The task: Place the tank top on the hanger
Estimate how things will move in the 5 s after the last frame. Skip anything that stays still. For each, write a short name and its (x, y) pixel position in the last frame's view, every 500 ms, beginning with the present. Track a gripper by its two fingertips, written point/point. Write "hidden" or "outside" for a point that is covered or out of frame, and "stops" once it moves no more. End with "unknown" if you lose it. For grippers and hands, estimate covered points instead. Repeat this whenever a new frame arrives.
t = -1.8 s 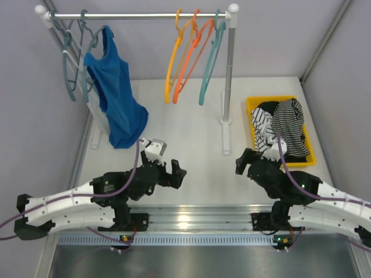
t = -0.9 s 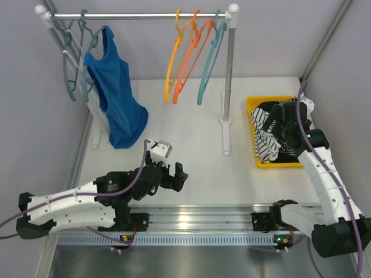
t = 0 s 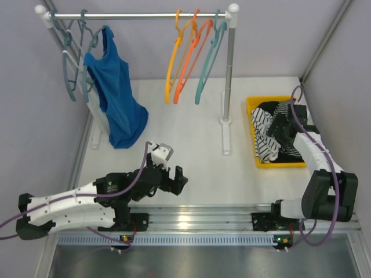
white tank top with black stripes: (264, 134) (264, 134) (264, 134) (265, 131) (264, 120) (252, 109) (224, 136) (205, 164) stops
robot's left gripper: (168, 169)/(187, 179) (169, 171)/(187, 181) (170, 172)/(188, 182) (170, 172)/(188, 182) (170, 166)/(189, 176) (170, 161)/(189, 171) (165, 158)/(185, 165) (169, 172)/(189, 178) (188, 187)/(203, 197) (202, 191)/(214, 201) (208, 195)/(213, 199)
robot's right gripper: (269, 135)/(283, 143) (266, 140)/(279, 147) (265, 147)/(271, 150) (273, 132)/(274, 132) (274, 95)/(274, 95) (272, 67)/(272, 67) (218, 147)/(218, 147) (204, 185)/(216, 182) (222, 193)/(230, 194) (222, 194)/(228, 195) (220, 193)/(226, 195)

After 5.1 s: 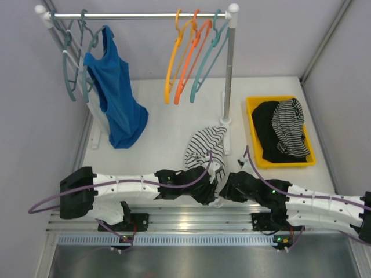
white tank top with black stripes: (206, 164) (206, 164) (206, 164) (206, 164) (206, 164) (206, 164) (206, 164) (206, 164) (203, 159) (197, 139) (197, 150)
robot's left gripper: (209, 195)/(214, 199) (213, 197)/(213, 197) (203, 184)/(203, 184) (195, 186)/(195, 186) (194, 184)/(194, 184) (192, 182)/(192, 182) (190, 179)/(190, 179) (190, 179)/(190, 179) (187, 170)/(187, 170) (167, 116)/(167, 116) (166, 118)/(166, 118)
robot's right gripper: (220, 193)/(226, 194) (221, 195)/(225, 195) (223, 194)/(224, 195) (221, 196)/(226, 197) (221, 201)/(225, 201) (218, 203)/(222, 201) (217, 205)/(222, 203) (218, 207)/(221, 206) (219, 178)/(219, 178) (236, 100)/(236, 100) (244, 104)/(244, 104)

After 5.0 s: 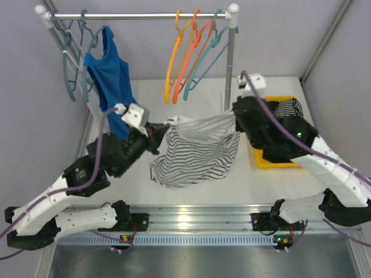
white tank top with black stripes: (197, 151) (190, 171) stops
yellow plastic hanger: (179, 57) (179, 57) (179, 57) (179, 57) (179, 57) (179, 57) (179, 57) (179, 57) (178, 55) (176, 54) (169, 50)
robot's left gripper: (168, 124)/(168, 124) (173, 174)/(173, 174) (166, 168)/(170, 168) (157, 159)/(168, 159) (136, 132)/(154, 132) (141, 69)/(167, 69) (146, 48)/(169, 50) (157, 53)/(176, 57) (161, 58)/(175, 61) (167, 60)/(170, 60) (161, 54)/(164, 55)
robot's right gripper: (240, 112)/(241, 111) (216, 170)/(217, 170) (203, 158)/(209, 156) (207, 161)/(218, 159) (210, 161)/(222, 159) (215, 163)/(226, 161) (217, 165)/(228, 163) (219, 167)/(230, 165) stops

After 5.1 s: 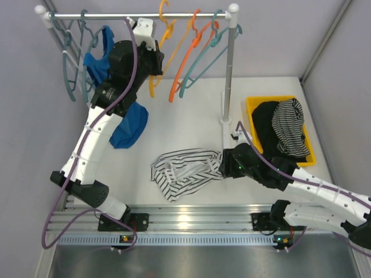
yellow plastic hanger: (168, 49) (157, 60) (150, 86) (151, 137) (165, 159) (162, 159) (159, 163) (162, 168) (165, 169) (170, 166) (176, 164)
robot's left gripper: (159, 54)/(162, 54) (149, 61)/(152, 62) (134, 92)/(137, 92) (139, 143)/(141, 143) (152, 162)/(153, 163) (148, 160)/(149, 161) (146, 165)/(147, 166) (150, 168)/(151, 170) (152, 170)/(154, 171) (158, 168)/(159, 169) (161, 166)/(162, 167)
robot's right gripper: (220, 168)/(230, 167) (219, 169)/(229, 167) (219, 170)/(229, 168) (220, 171)/(230, 169) (221, 172)/(229, 170) (216, 172)/(224, 170) (213, 167)/(222, 163) (213, 165)/(220, 163) (215, 162)/(216, 162) (217, 158)/(217, 158) (219, 157)/(220, 157)

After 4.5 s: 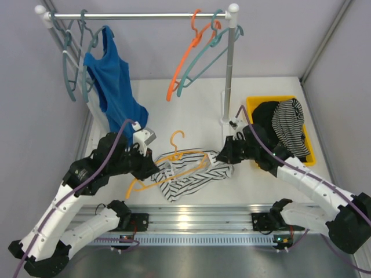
yellow plastic hanger: (170, 166) (176, 164) (181, 163) (190, 163) (197, 162) (205, 158) (208, 158) (210, 158) (210, 157) stops
robot's left gripper: (158, 168)/(159, 169) (161, 166)/(162, 167) (168, 165)/(169, 166) (177, 166)/(178, 167) (184, 164)/(185, 165) (192, 158)/(193, 160) (195, 159)/(196, 160) (196, 159)/(197, 160) (197, 158)/(198, 159) (197, 157)/(198, 158) (191, 148)/(196, 152)
robot's right gripper: (217, 158)/(217, 158) (219, 157)/(220, 157) (220, 153)/(221, 153) (224, 149)/(225, 148) (228, 149)/(229, 149) (229, 146)/(230, 146) (226, 143)/(232, 141) (211, 144)/(220, 141) (209, 140)/(216, 138) (211, 140)/(212, 140) (215, 140)/(216, 140)

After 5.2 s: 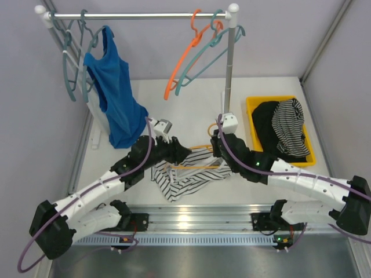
yellow plastic hanger: (211, 153) (217, 156) (221, 159) (223, 161) (223, 162) (223, 161) (224, 160) (223, 158) (219, 154) (213, 147) (206, 142)
robot's left gripper: (183, 147)/(190, 150) (164, 154)/(174, 154) (168, 159)/(177, 160) (173, 167)/(181, 168) (176, 168)/(183, 170) (177, 170)/(178, 171) (177, 170)/(177, 170) (180, 161)/(180, 161) (181, 152)/(181, 152) (182, 143)/(182, 143) (179, 135)/(179, 135)
robot's right gripper: (213, 139)/(213, 139) (218, 142)/(218, 142) (221, 145)/(222, 145) (222, 148)/(222, 148) (221, 148)/(222, 148) (221, 148)/(222, 148) (226, 146)/(227, 146) (222, 144)/(223, 144) (217, 140)/(218, 140) (217, 133)/(217, 133) (209, 128)/(210, 127)

